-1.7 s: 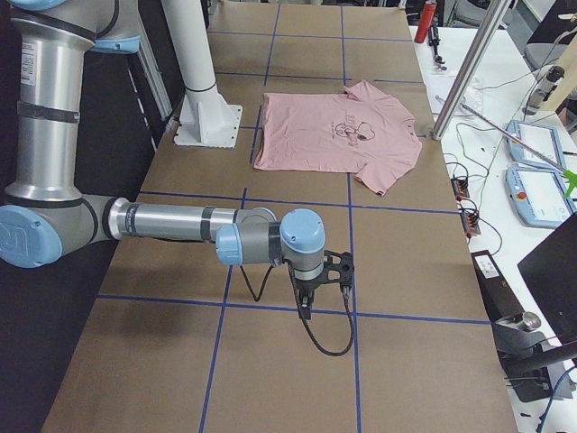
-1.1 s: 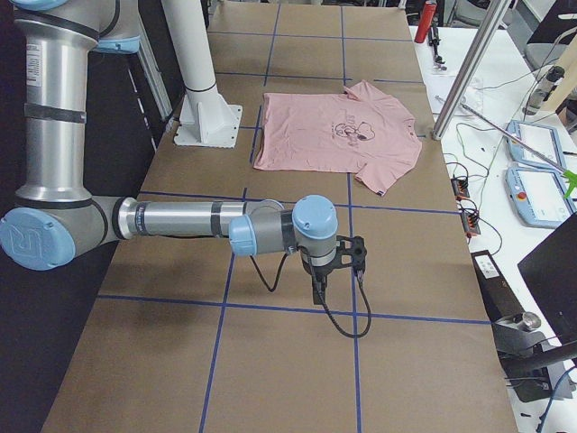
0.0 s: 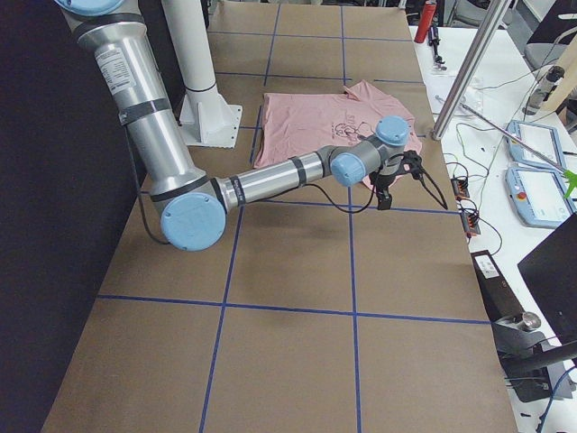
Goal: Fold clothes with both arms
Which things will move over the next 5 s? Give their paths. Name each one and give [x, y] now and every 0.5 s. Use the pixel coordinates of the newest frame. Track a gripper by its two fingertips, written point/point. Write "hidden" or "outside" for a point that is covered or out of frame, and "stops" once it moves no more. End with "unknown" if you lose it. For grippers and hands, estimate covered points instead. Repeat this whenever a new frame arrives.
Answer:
robot's left gripper: outside outside/[348, 2] outside/[356, 3] outside/[357, 4] stops
robot's right gripper: [381, 178]/[388, 200] [384, 179]/[390, 199] [377, 186]/[383, 203] [378, 186]/[384, 201] [379, 186]/[384, 200] [382, 192]/[382, 194] [384, 180]/[384, 180] [379, 155]/[379, 156] [376, 139]/[376, 139] [382, 139]/[382, 140] [380, 131]/[383, 137]

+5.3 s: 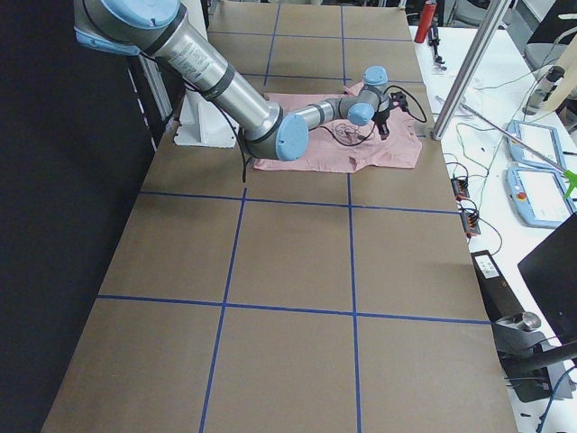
robot's left gripper: [366, 8]/[362, 17] [361, 44]/[362, 53] [363, 66]/[366, 76] [365, 76]/[368, 86] [364, 77]/[367, 88] [364, 79]/[366, 88] [365, 83]/[366, 87] [366, 84]/[366, 84] [370, 83]/[370, 83] [373, 105]/[373, 105] [372, 109]/[373, 112]
robot's right gripper: [374, 117]/[376, 130] [358, 116]/[356, 132] [349, 135]/[350, 151] [347, 140]/[348, 157] [348, 140]/[349, 157] [348, 139]/[349, 157] [348, 140]/[349, 157] [348, 140]/[349, 157] [348, 140]/[349, 158] [346, 144]/[347, 162] [345, 145]/[346, 163]

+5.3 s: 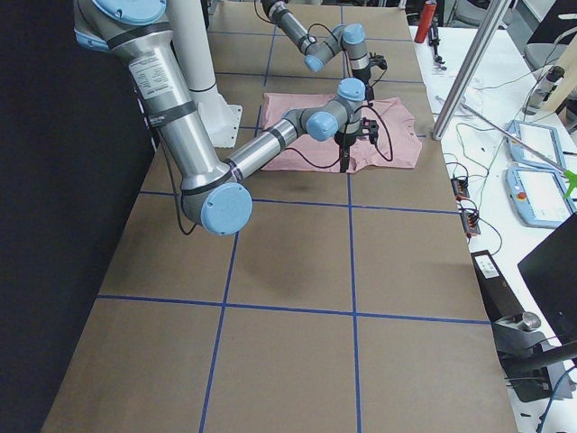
robot's left gripper: [365, 102]/[370, 108] [341, 81]/[346, 88] [325, 69]/[328, 76] [325, 67]/[328, 74] [325, 67]/[328, 73] [325, 67]/[328, 74] [322, 69]/[325, 75] [285, 86]/[292, 94] [269, 89]/[277, 99] [265, 90]/[272, 100] [264, 92]/[271, 101]
robot's right gripper: [341, 153]/[342, 172] [312, 157]/[310, 176] [271, 154]/[266, 171] [261, 158]/[257, 173] [259, 161]/[256, 173] [258, 165]/[258, 167] [260, 162]/[259, 162] [261, 154]/[261, 154] stops

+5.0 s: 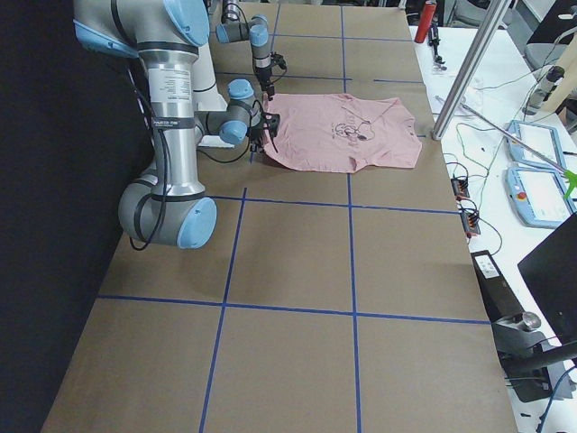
pink printed T-shirt: [340, 133] [339, 132] [339, 132] [338, 132] [328, 132] [315, 132] [305, 133] [314, 135] [323, 136] [328, 136] [331, 135]
robot's left gripper: [264, 92]/[271, 101] [266, 96]/[269, 100] [267, 96]/[267, 97] [267, 94]/[267, 94] [261, 83]/[261, 83] [245, 77]/[245, 77] [234, 71]/[234, 71] [262, 68]/[262, 68] [302, 67]/[302, 67] [328, 71]/[329, 71] [342, 81]/[342, 81]
robot's right gripper: [262, 151]/[262, 152] [263, 152]/[263, 152] [264, 152]/[263, 153] [264, 153]/[264, 153] [254, 151]/[254, 152] [227, 138]/[227, 139] [228, 131]/[228, 132] [264, 129]/[263, 130] [309, 127]/[309, 127] [347, 134]/[347, 135] [367, 147]/[367, 147]

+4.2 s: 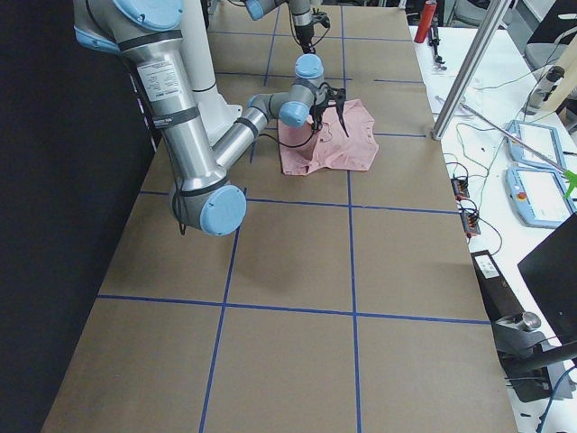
robot's left gripper: [313, 66]/[314, 67] [334, 76]/[334, 76] [345, 83]/[346, 83] [348, 85]/[348, 85] [347, 86]/[347, 86] [347, 86]/[347, 86] [347, 90]/[348, 90] [348, 92]/[348, 92] [347, 90]/[349, 94] [344, 84]/[350, 93] [339, 78]/[345, 87]
robot's right gripper: [324, 127]/[324, 128] [357, 141]/[356, 141] [369, 148]/[369, 149] [365, 150]/[365, 150] [355, 161]/[355, 162] [355, 162]/[355, 163] [361, 154]/[361, 154] [364, 156]/[364, 156] [361, 153]/[361, 162] [351, 144]/[352, 163] [323, 152]/[322, 172]

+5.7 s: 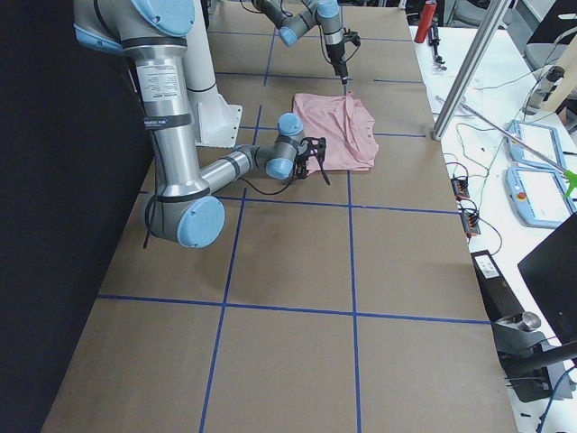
pink printed T-shirt: [334, 133] [330, 136] [326, 138] [318, 141] [307, 145] [296, 146] [286, 148] [279, 149] [279, 149] [291, 145] [304, 141]
robot's left gripper: [338, 77]/[344, 85] [337, 77]/[343, 86] [336, 78]/[342, 87] [334, 79]/[340, 87] [330, 79]/[336, 88] [319, 82]/[325, 91] [290, 96]/[299, 105] [286, 102]/[295, 111] [288, 105]/[294, 111] [294, 107]/[294, 107] [328, 98]/[328, 99]
robot's right gripper: [306, 162]/[305, 175] [305, 166]/[305, 169] [297, 169]/[297, 169] [263, 169]/[263, 169] [227, 157]/[227, 157] [224, 141]/[222, 149] [251, 121]/[247, 141] [260, 117]/[256, 138] [262, 116]/[257, 137] [263, 116]/[258, 138] [267, 118]/[262, 139]

